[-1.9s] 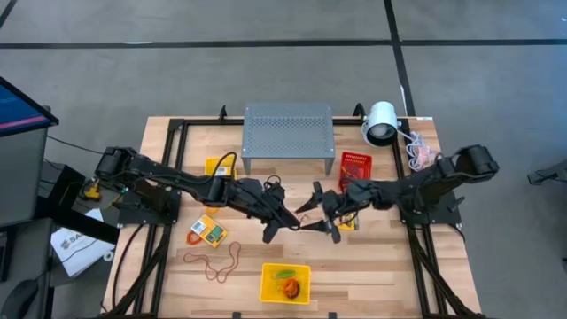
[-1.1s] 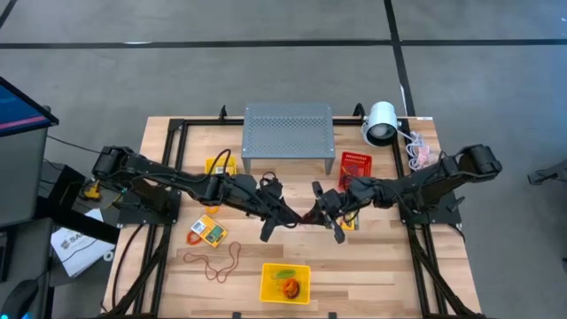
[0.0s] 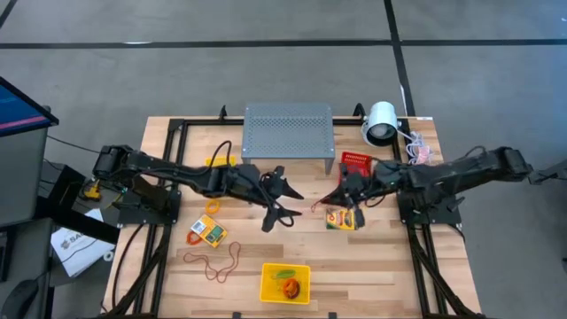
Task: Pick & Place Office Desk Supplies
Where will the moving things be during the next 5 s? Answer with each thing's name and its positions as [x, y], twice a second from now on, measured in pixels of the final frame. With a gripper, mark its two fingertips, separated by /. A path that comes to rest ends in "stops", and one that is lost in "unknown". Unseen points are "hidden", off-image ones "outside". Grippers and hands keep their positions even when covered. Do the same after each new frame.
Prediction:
red rubber band: [321, 206] [344, 190] [356, 178] [361, 178] [360, 180] [359, 182] [361, 184] [359, 183] [355, 181] stops
robot's left gripper: [303, 200]/[301, 214] [275, 195]/[272, 210] [257, 200]/[252, 214] [254, 211]/[248, 225] [254, 211]/[248, 226] [254, 211]/[248, 226] [254, 211]/[248, 226] [254, 212]/[248, 227] [254, 214]/[248, 228] [248, 230]/[241, 243] [236, 248]/[229, 261]
robot's right gripper: [320, 201]/[320, 201] [343, 186]/[343, 186] [355, 169]/[355, 169] [356, 165]/[356, 165] [353, 172]/[353, 172] [351, 178]/[351, 178] [346, 179]/[352, 173] [343, 178]/[350, 169] [325, 200]/[325, 187] [293, 233]/[291, 217] [283, 241]/[280, 224]

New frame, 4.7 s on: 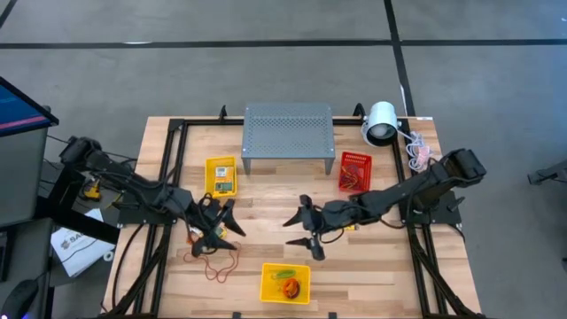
robot's left gripper: [245, 238]/[237, 250] [231, 246]/[224, 260] [224, 253]/[217, 265] [225, 264]/[218, 277] [224, 261]/[218, 274] [231, 264]/[227, 278] [232, 264]/[230, 277] [232, 260]/[232, 274] [232, 261]/[233, 274] [231, 263]/[231, 267] [232, 262]/[232, 262]
robot's right gripper: [286, 242]/[283, 226] [280, 235]/[278, 219] [278, 228]/[278, 212] [279, 230]/[279, 214] [279, 231]/[279, 215] [282, 238]/[282, 222] [284, 245]/[284, 228] [286, 249]/[285, 232] stops

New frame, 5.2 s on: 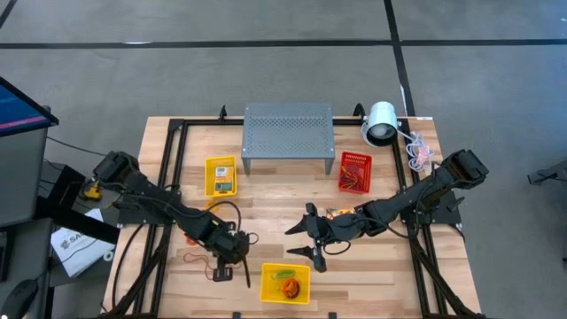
red rubber band: hidden [237, 259] [240, 257] [242, 255] [244, 253] [248, 253] [252, 253] [257, 253] [292, 230] [327, 208] [347, 187]
robot's left gripper: [234, 260]/[234, 260] [233, 256]/[233, 256] [238, 246]/[238, 246] [243, 247]/[243, 247] [246, 244]/[246, 244] [249, 243]/[249, 243] [251, 243]/[250, 243] [255, 244]/[251, 252] [253, 233]/[244, 250] [251, 228]/[244, 244] [250, 239]/[243, 253]
robot's right gripper: [287, 251]/[285, 235] [282, 254]/[281, 237] [256, 246]/[257, 231] [248, 243]/[249, 228] [249, 254]/[248, 238] [248, 252]/[248, 236] [248, 244]/[248, 243] [248, 246]/[248, 246] [274, 232]/[274, 232] [318, 199]/[318, 199] [345, 175]/[345, 175]

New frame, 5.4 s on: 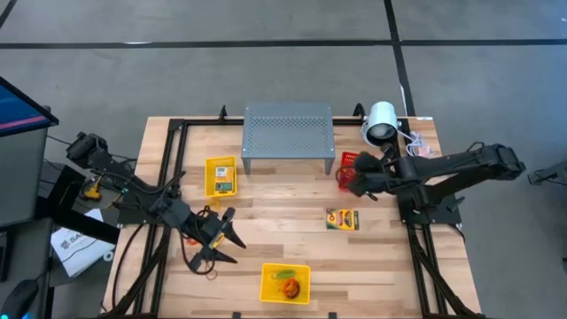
robot's left gripper: [246, 249]/[238, 262] [246, 247]/[239, 261] [246, 247]/[239, 261] [246, 248]/[238, 262] [246, 248]/[238, 262] [245, 248]/[238, 262] [245, 247]/[238, 261] [243, 245]/[236, 259] [226, 247]/[219, 260] [211, 255]/[205, 268] [206, 248]/[201, 261]
robot's right gripper: [359, 161]/[359, 161] [355, 166]/[355, 166] [350, 171]/[350, 171] [349, 176]/[349, 175] [345, 175]/[351, 167] [354, 180]/[363, 171] [351, 176]/[359, 166] [318, 202]/[322, 189] [290, 255]/[289, 238] [266, 276]/[265, 259] [255, 270]/[255, 252]

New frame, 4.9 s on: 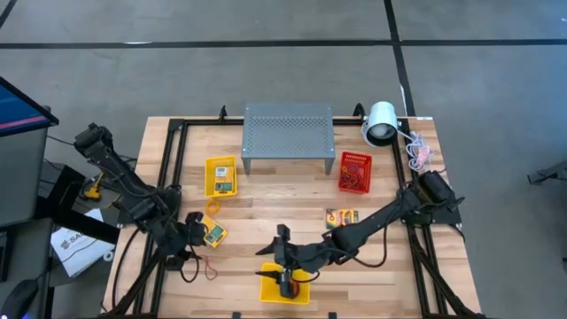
robot's left gripper: [205, 246]/[200, 258] [209, 240]/[205, 253] [209, 252]/[206, 266] [199, 255]/[198, 265] [214, 254]/[213, 265] [214, 255]/[213, 267] [214, 251]/[215, 262] [212, 248]/[212, 257] [209, 248]/[209, 257] [212, 249]/[211, 257] [214, 241]/[214, 250]
robot's right gripper: [255, 272]/[256, 254] [257, 263]/[257, 246] [262, 266]/[263, 249] [262, 268]/[262, 251] [262, 272]/[262, 255] [263, 274]/[263, 257] [262, 274]/[262, 257] [262, 275]/[262, 258] [263, 278]/[263, 261] [265, 282]/[264, 265] [265, 283]/[265, 265]

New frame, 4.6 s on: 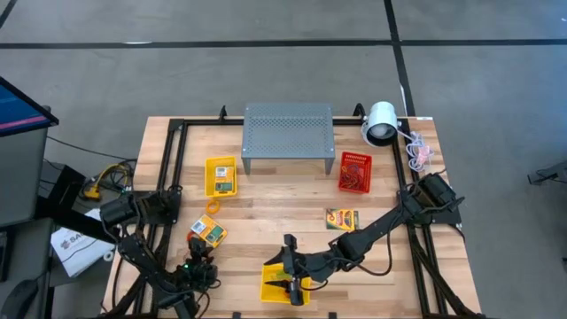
yellow crayon box: [208, 230] [208, 230] [208, 230] [208, 230] [208, 230] [210, 230] [211, 230] [217, 233] [226, 240] [236, 247] [241, 249]
robot's left gripper: [212, 247]/[212, 255] [213, 241]/[213, 249] [213, 240]/[213, 249] [212, 236]/[212, 244] [214, 235]/[213, 242] [214, 238]/[213, 239] [214, 238]/[214, 240] [220, 235]/[220, 236] [230, 244]/[230, 245] [236, 255]/[236, 256] [238, 261]/[238, 261]
robot's right gripper: [265, 283]/[264, 265] [265, 283]/[265, 265] [265, 283]/[265, 265] [265, 283]/[265, 265] [265, 283]/[265, 265] [266, 282]/[265, 265] [266, 282]/[265, 265] [266, 282]/[265, 265] [264, 274]/[265, 257] [262, 257]/[265, 241] [257, 256]/[259, 238]

